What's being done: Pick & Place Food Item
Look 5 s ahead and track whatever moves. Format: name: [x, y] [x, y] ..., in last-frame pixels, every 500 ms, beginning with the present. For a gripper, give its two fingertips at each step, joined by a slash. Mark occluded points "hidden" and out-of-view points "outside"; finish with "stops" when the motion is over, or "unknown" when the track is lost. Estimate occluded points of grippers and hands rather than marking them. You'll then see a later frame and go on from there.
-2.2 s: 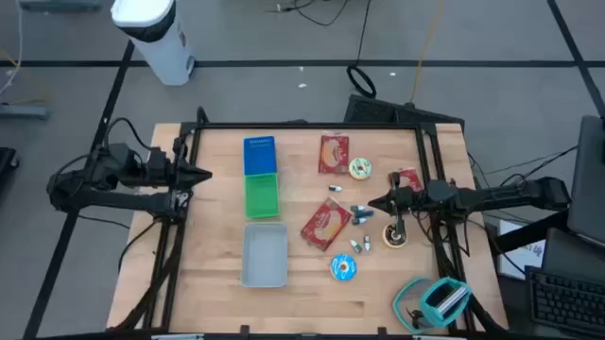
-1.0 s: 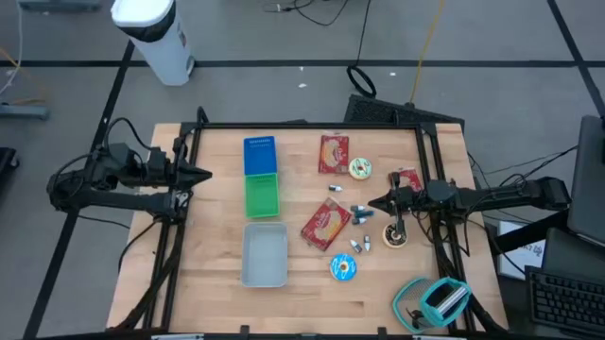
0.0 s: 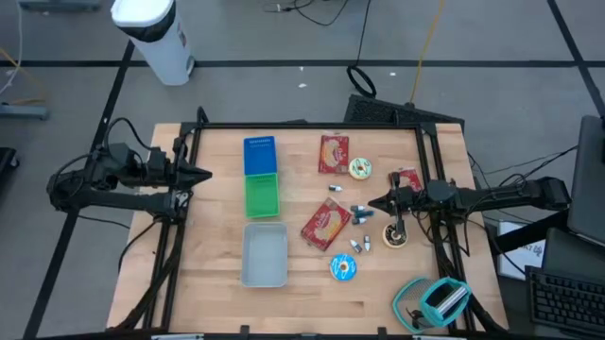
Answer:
robot's left gripper: [214, 173]/[214, 175] [215, 173]/[214, 175] [215, 173]/[214, 175] [214, 173]/[214, 175] [214, 173]/[214, 175] [214, 173]/[214, 175] [214, 173]/[214, 175] [241, 192]/[241, 194] [235, 197]/[235, 198] stops
robot's right gripper: [368, 205]/[368, 205] [368, 205]/[368, 205] [368, 205]/[368, 205] [373, 197]/[373, 196] [378, 190]/[378, 189] [378, 190]/[377, 185] [373, 198]/[371, 183] [373, 198]/[371, 183] [371, 199]/[370, 184] [382, 182]/[391, 172] [392, 183]/[402, 176]

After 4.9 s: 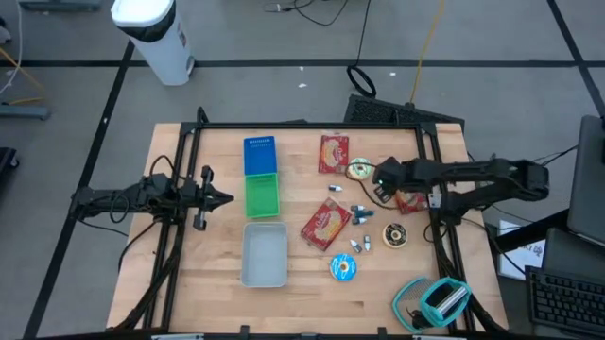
red snack packet: [408, 191] [408, 191] [411, 189] [389, 197] [360, 208] [332, 218] [330, 226] [333, 234] [333, 235] [332, 234] [310, 232]
robot's left gripper: [234, 198]/[234, 199] [234, 198]/[234, 199] [234, 198]/[234, 199] [233, 197]/[233, 198] [231, 185]/[231, 186] [239, 179]/[239, 182] [263, 191]/[261, 201] [309, 219]/[302, 230] [317, 222]/[311, 232] [316, 227]/[310, 238] [317, 223]/[314, 231]
robot's right gripper: [391, 183]/[401, 175] [391, 184]/[400, 179] [395, 181]/[396, 181] [372, 167]/[373, 167] [341, 189]/[341, 189] [333, 215]/[333, 215] [335, 227]/[335, 227] [335, 230]/[335, 230] [338, 234]/[338, 234] [334, 229]/[334, 229] [332, 225]/[332, 225]

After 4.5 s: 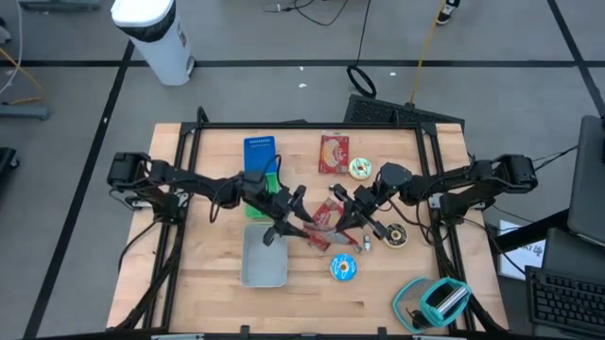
red snack packet: [332, 234] [310, 232] [288, 229] [273, 231] [269, 242] [266, 254] [267, 250] stops
robot's left gripper: [316, 227]/[310, 238] [317, 223]/[314, 231] [298, 220]/[297, 221] [267, 240]/[267, 240] [271, 251]/[271, 252] [267, 256]/[267, 256] [270, 256]/[270, 261] [269, 260]/[270, 271] [251, 232]/[253, 246] [249, 227]/[248, 240] [249, 207]/[247, 219]
robot's right gripper: [334, 229]/[334, 229] [332, 225]/[332, 225] [334, 225]/[332, 224] [335, 226]/[332, 222] [335, 226]/[332, 222] [335, 226]/[332, 222] [335, 226]/[332, 222] [336, 229]/[333, 225] [328, 225]/[324, 218] [337, 182]/[340, 172] [328, 189]/[329, 178]

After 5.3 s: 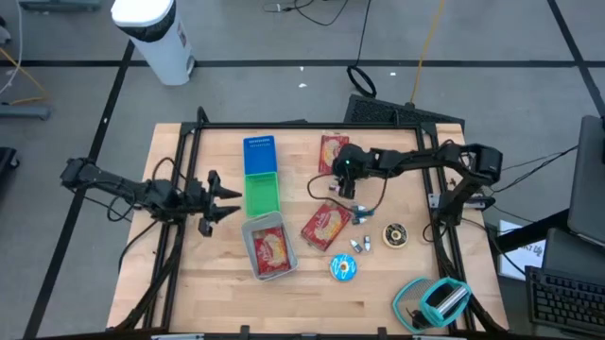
red snack packet: [334, 154] [334, 153] [335, 152] [328, 168] [320, 180] [314, 179] [312, 181] [311, 181] [311, 181] [311, 181] [305, 187]
robot's left gripper: [242, 196]/[241, 208] [243, 196]/[242, 208] [243, 196]/[242, 208] [243, 196]/[241, 207] [241, 191]/[240, 203] [258, 184]/[261, 199] [290, 179]/[296, 200] [304, 174]/[311, 193] [308, 172]/[313, 188] [311, 179]/[312, 182] [304, 182]/[304, 182]

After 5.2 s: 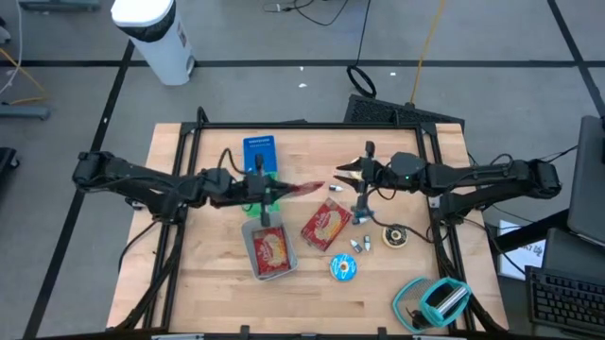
red snack packet: [302, 190] [285, 226] [273, 232] [276, 242] [279, 247] [279, 247] [278, 246] [276, 239] [274, 232] stops
robot's left gripper: [297, 187]/[297, 188] [279, 225]/[279, 225] [260, 233]/[260, 233] [270, 239]/[270, 239] [275, 253]/[275, 253] [273, 258]/[273, 258] [269, 242]/[269, 242] [271, 236]/[271, 236] [266, 228]/[266, 228] [269, 229]/[269, 230] [269, 232]/[269, 236]
robot's right gripper: [336, 175]/[337, 168] [350, 176]/[352, 166] [353, 179]/[355, 170] stops

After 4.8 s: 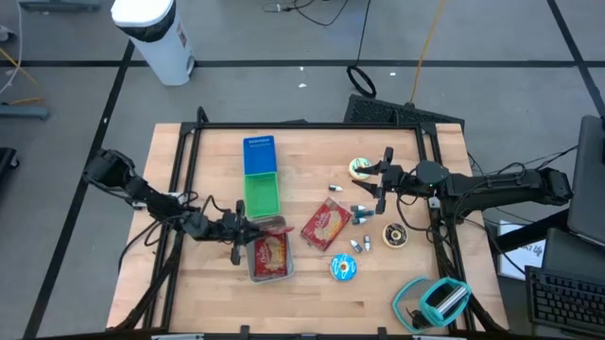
red snack packet: [274, 230] [273, 238] [271, 252] stops
robot's left gripper: [269, 233]/[269, 234] [270, 234]/[268, 244] [269, 239]/[265, 252] [264, 226]/[258, 241] [270, 213]/[267, 229] [272, 212]/[270, 227] [273, 213]/[271, 228] [273, 212]/[271, 227] [273, 200]/[273, 214] [302, 205]/[302, 221] [324, 212]/[324, 229]
robot's right gripper: [353, 179]/[355, 170] [353, 179]/[355, 170] [353, 179]/[355, 170] [349, 187]/[350, 178] [344, 207]/[349, 198] [342, 214]/[346, 206] [341, 218]/[343, 213] [336, 211]/[336, 211] [336, 205]/[336, 205] [338, 217]/[338, 217] [339, 222]/[339, 222]

